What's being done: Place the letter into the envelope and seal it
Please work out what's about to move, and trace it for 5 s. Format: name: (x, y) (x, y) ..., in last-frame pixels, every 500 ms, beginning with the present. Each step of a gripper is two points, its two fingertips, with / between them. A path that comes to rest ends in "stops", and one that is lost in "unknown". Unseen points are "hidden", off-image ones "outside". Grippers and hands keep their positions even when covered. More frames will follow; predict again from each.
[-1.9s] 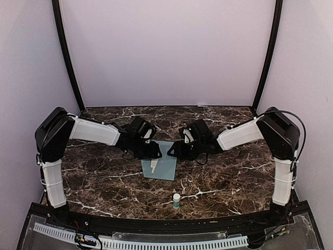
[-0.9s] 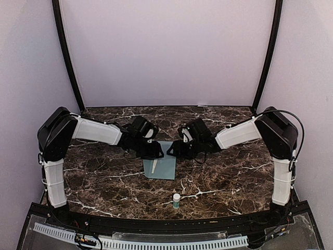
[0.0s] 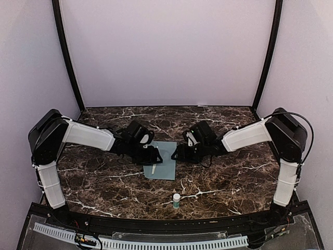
green glue stick: (176, 202) (176, 202) (176, 202) (176, 202) (176, 202) (176, 202) (176, 202) (176, 202) hidden (172, 187) (165, 164)
white glue cap: (176, 197) (176, 197) (176, 197) (176, 197) (176, 197) (176, 197) hidden hidden hidden hidden (174, 158)
robot's left gripper: (152, 163)/(162, 162) (154, 164)/(163, 162) (155, 165)/(164, 163) (157, 165)/(166, 163) (150, 141)/(161, 139) (128, 138)/(139, 134) (128, 146)/(138, 141) (130, 146)/(140, 141) (132, 147)/(141, 142) (137, 150)/(144, 148) (151, 158)/(154, 164)
robot's right gripper: (172, 158)/(182, 160) (168, 162)/(177, 164) (168, 162)/(176, 164) (167, 162)/(176, 164) (172, 149)/(184, 151) (183, 166)/(197, 164) (174, 197)/(192, 192) (168, 200)/(183, 196) (173, 199)/(180, 196) (174, 186)/(179, 185) (166, 158)/(170, 158)

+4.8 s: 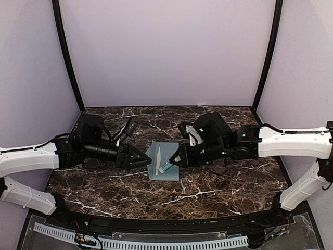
green glue stick: (168, 166) (160, 163) (157, 160) (158, 159) (159, 158) (161, 157) (140, 138) (117, 128) (112, 133) (111, 132) (110, 131)
white glue cap: (176, 159) (169, 155) (166, 152) (166, 149) (168, 147) (179, 138) (211, 131) hidden hidden hidden (256, 153)
robot's left gripper: (147, 157)/(151, 161) (158, 164)/(160, 170) (163, 166)/(164, 168) (165, 162)/(165, 165) (165, 162)/(166, 164) (166, 163)/(166, 165) (149, 146)/(151, 147) (120, 127)/(121, 127) (116, 134)/(118, 133) stops
robot's right gripper: (171, 161)/(175, 161) (163, 155)/(166, 155) (161, 154)/(164, 154) (162, 148)/(166, 149) (163, 145)/(165, 146) (176, 133)/(179, 134) (206, 123)/(210, 124) (246, 139)/(250, 140) (256, 146)/(260, 147) (253, 149)/(261, 151) (252, 130)/(264, 134)

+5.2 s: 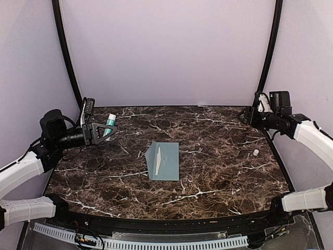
green glue stick: (109, 127) (127, 119) (146, 111) (153, 114) (160, 111) (164, 110) (164, 112) (164, 113) (162, 118) (160, 127) (158, 119)
robot's left gripper: (117, 130)/(117, 130) (145, 119)/(144, 120) (157, 111)/(156, 112) (163, 114)/(163, 115) (163, 114)/(162, 115) (168, 130)/(166, 131) (168, 128)/(166, 129) (168, 127)/(167, 127) (164, 130)/(166, 130) (162, 139)/(166, 138) (162, 133)/(163, 132)
robot's right gripper: (237, 116)/(248, 120) (180, 105)/(183, 107) (152, 102)/(153, 103) (150, 100)/(150, 101) (158, 96)/(159, 96) (163, 94)/(163, 95) (160, 99)/(161, 99) (160, 98)/(161, 99) (156, 106)/(160, 107) (155, 117)/(162, 118) (178, 96)/(187, 99)

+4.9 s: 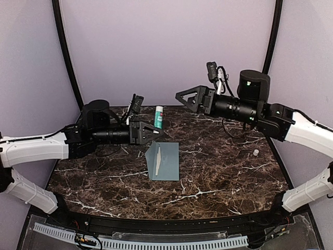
green glue stick: (158, 119) (154, 116) (153, 116) (153, 116) (153, 115) (152, 119) (149, 117) (147, 114) (150, 121) (152, 123) (151, 120)
robot's left gripper: (161, 133)/(163, 133) (158, 132)/(156, 133) (158, 132)/(155, 134) (158, 132)/(155, 134) (158, 129)/(159, 130) (155, 132)/(158, 132) (154, 130)/(157, 130) (152, 127)/(152, 128) (154, 139)/(152, 141) (157, 140)/(154, 142) (154, 133)/(154, 135)
robot's right gripper: (176, 96)/(188, 100) (163, 108)/(162, 108) (154, 114)/(152, 113) (151, 114)/(149, 113) (152, 114)/(153, 113) (149, 117)/(153, 117) (153, 116)/(161, 115) (159, 111)/(167, 109) (151, 119)/(150, 116) (147, 117)/(147, 116) (147, 113)/(148, 112)

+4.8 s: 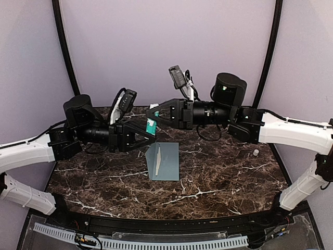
green glue stick: (152, 122) (148, 116) (147, 128) (144, 121) (142, 115) (144, 116) (147, 119) (149, 119) (153, 122) (158, 128) (157, 124)
robot's left gripper: (156, 136)/(154, 138) (149, 127)/(152, 129) (148, 138)/(151, 139) (146, 134)/(148, 134) (146, 131)/(146, 131) (148, 133)/(146, 134) (151, 137)/(149, 138) (152, 135)/(151, 136) (156, 134)/(158, 134) (159, 142)/(163, 142) (155, 137)/(157, 137)
robot's right gripper: (147, 114)/(147, 113) (143, 108)/(146, 108) (143, 121)/(148, 121) (151, 109)/(166, 112) (172, 115)/(179, 117) (157, 120)/(157, 118) (144, 119)/(143, 118) (142, 119)/(143, 119) (148, 118)/(151, 119) (153, 127)/(158, 128) (165, 112)/(179, 115)

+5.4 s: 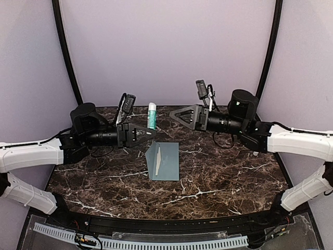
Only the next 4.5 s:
green glue stick: (151, 118) (151, 120) (152, 122) (149, 122) (144, 120) (145, 120) (145, 119) (147, 120) (148, 120) (146, 115)
robot's left gripper: (156, 134)/(156, 134) (155, 137)/(154, 138) (156, 139)/(155, 139) (154, 133)/(155, 134) (146, 135)/(149, 135) (145, 134)/(148, 134) (148, 131)/(149, 132) (151, 137)/(150, 138) (153, 137)/(151, 139) (151, 131)/(150, 132)
robot's right gripper: (171, 114)/(176, 116) (156, 122)/(157, 120) (150, 121)/(150, 120) (148, 117)/(150, 117) (139, 120)/(143, 120) (137, 123)/(148, 123) (160, 112)/(169, 114) (149, 120)/(149, 119) (146, 123)/(146, 123) (142, 118)/(144, 118)

